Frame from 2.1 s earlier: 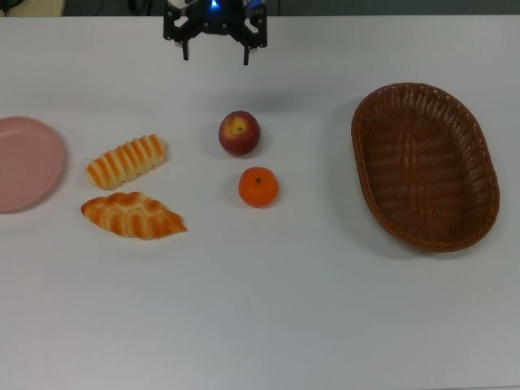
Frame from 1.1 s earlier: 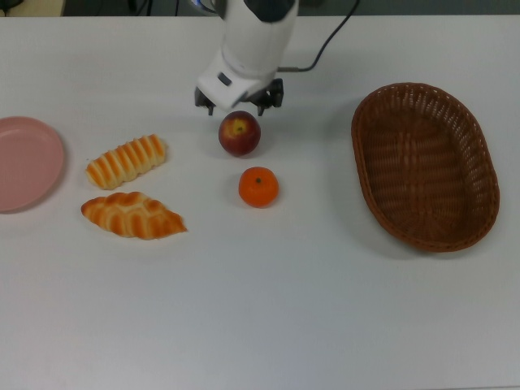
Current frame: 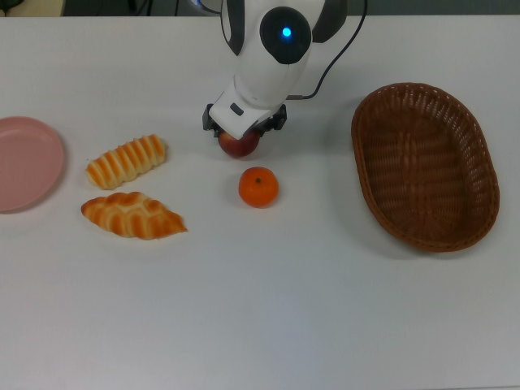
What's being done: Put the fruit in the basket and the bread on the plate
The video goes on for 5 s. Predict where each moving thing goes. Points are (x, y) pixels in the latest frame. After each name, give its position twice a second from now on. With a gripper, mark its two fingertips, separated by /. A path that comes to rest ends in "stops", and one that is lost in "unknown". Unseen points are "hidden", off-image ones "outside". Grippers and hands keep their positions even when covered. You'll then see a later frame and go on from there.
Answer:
red apple: (239, 136) (275, 133) (348, 114) (398, 98) (416, 138) (441, 208) (457, 196) (424, 163) (427, 159) stops
gripper: (219, 134)/(259, 134) (248, 135)/(290, 136) (325, 108)/(369, 109) (384, 85)/(425, 84) (376, 93)/(419, 96) (312, 116)/(358, 128) (204, 140)/(249, 162) (144, 146)/(164, 185) (128, 187)/(124, 227) (143, 196)/(141, 236) (139, 213)/(137, 241)

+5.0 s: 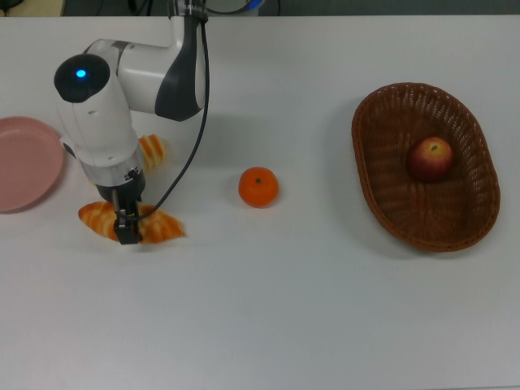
golden croissant: (130, 222) (99, 221) (8, 182) (8, 184) (19, 180) stops
orange: (258, 187) (258, 187) (258, 187) (258, 187) (258, 187) (258, 187) (258, 187) (258, 187) (257, 187) (255, 187) (281, 171)
gripper: (139, 213)/(137, 241) (106, 221)/(104, 232) (17, 183)/(13, 193) (23, 180)/(18, 196) (25, 141)/(26, 176) (99, 149)/(123, 180) (202, 166)/(245, 186) (242, 170)/(286, 183) (241, 171)/(285, 184) (234, 183)/(274, 195) (252, 178)/(290, 189)

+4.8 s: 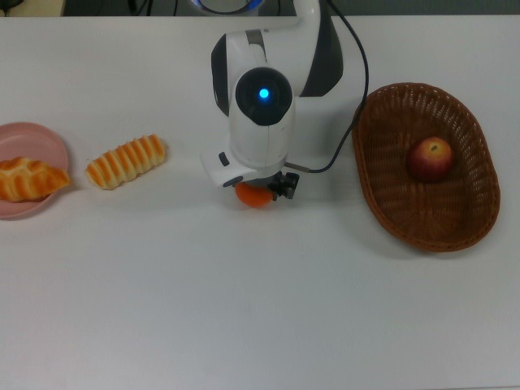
orange: (254, 188) (317, 148) (394, 117) (396, 139) (403, 132) stops
ridged bread roll: (126, 162) (126, 162) (126, 162) (126, 162) (126, 162) (126, 162) (126, 162) (126, 162) (116, 169) (97, 168) (88, 158)
gripper: (239, 185)/(274, 196) (294, 149)/(333, 156) (371, 117)/(410, 122) (382, 112)/(428, 119) (279, 145)/(323, 169) (147, 147)/(178, 181) (118, 130)/(142, 163) (124, 152)/(148, 184) (118, 163)/(135, 186) (93, 165)/(98, 174) (76, 159)/(81, 168)

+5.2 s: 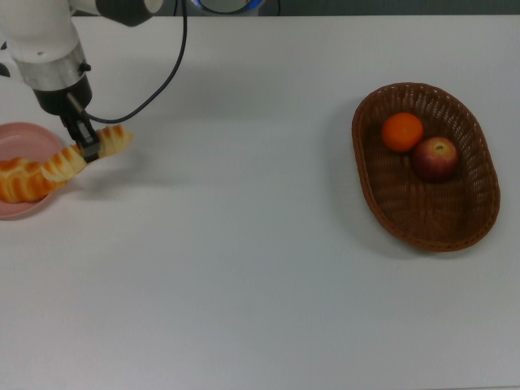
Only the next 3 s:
golden croissant: (16, 180) (15, 180) (9, 186) (5, 190) stops
ridged bread roll: (86, 154) (42, 131) (29, 144) (26, 152) stops
pink plate: (16, 171) (14, 171) (7, 174) (2, 177) stops
gripper: (86, 151)/(92, 160) (43, 129)/(47, 138) (35, 147)/(39, 158) (7, 132)/(15, 162) (28, 117)/(48, 150) (155, 98)/(203, 113) (127, 73)/(184, 75)

